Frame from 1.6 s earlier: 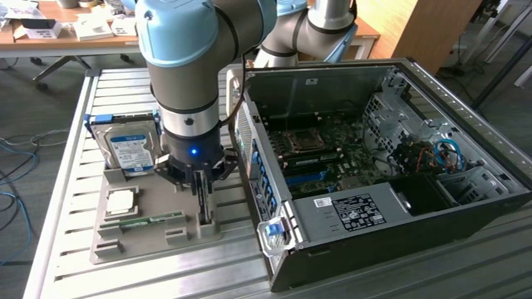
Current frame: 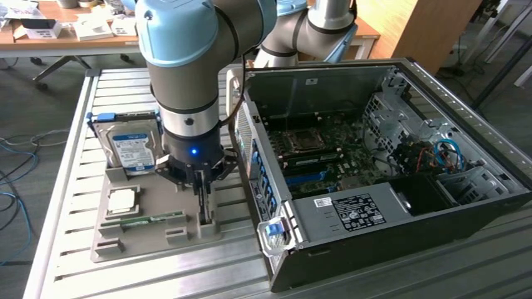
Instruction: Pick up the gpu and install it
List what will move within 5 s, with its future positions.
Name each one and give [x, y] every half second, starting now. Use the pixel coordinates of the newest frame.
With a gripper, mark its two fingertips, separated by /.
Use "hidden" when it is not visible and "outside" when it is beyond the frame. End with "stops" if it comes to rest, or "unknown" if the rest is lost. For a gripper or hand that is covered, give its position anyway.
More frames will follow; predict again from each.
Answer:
graphics card: [203, 188] [203, 188] [203, 188] [203, 188] [203, 188] [203, 188] [203, 187] [202, 185] [202, 181] [201, 177] [201, 173]
gripper: [206, 187]/[197, 188] [205, 187]/[196, 188] [205, 187]/[196, 188] [205, 187]/[196, 188] [205, 187]/[196, 188] [205, 187]/[196, 188] [205, 186]/[196, 187] [205, 184]/[196, 185] [205, 182]/[196, 183] [205, 178]/[195, 180] [204, 173]/[195, 175]

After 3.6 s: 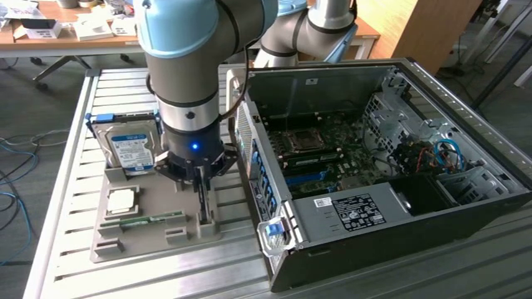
graphics card: [202, 184] [202, 180] [201, 176] [201, 172] [200, 167] [200, 160] [199, 153] [199, 145] [198, 135] [197, 124] [196, 112]
gripper: [205, 184]/[196, 185] [205, 181]/[196, 183] [205, 178]/[195, 179] [204, 172]/[194, 174] [204, 167]/[194, 168] [203, 160]/[193, 161] [203, 152]/[192, 153] [202, 142]/[191, 144] [202, 132]/[190, 133] [201, 121]/[189, 122] [200, 108]/[188, 109]

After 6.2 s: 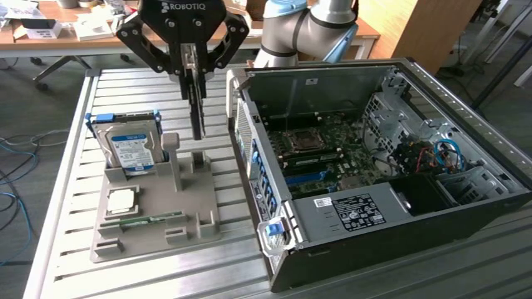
graphics card: [194, 96] [204, 95] [217, 94] [233, 93] [249, 92] [265, 90] [281, 88] [297, 87] [313, 86] [326, 85] [339, 84]
gripper: [199, 93]/[186, 93] [204, 92]/[191, 93] [220, 91]/[207, 92] [236, 90]/[224, 91] [252, 89]/[240, 89] [268, 88]/[257, 88] [283, 86]/[272, 87] [298, 85]/[287, 86] [312, 84]/[302, 85] [326, 83]/[316, 84] [339, 82]/[329, 83]

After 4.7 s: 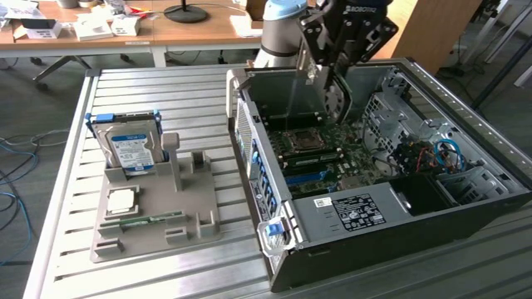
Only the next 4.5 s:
graphics card: [332, 85] [344, 84] [353, 83] [358, 83] [361, 82] [364, 82] [366, 81] [369, 81] [371, 81] [373, 81]
gripper: [331, 83]/[321, 83] [345, 82]/[335, 82] [356, 81]/[346, 82] [359, 81]/[350, 81] [362, 81]/[353, 81] [365, 80]/[356, 81] [368, 80]/[359, 81] [369, 80]/[360, 81] [372, 80]/[363, 80] [377, 80]/[368, 80]

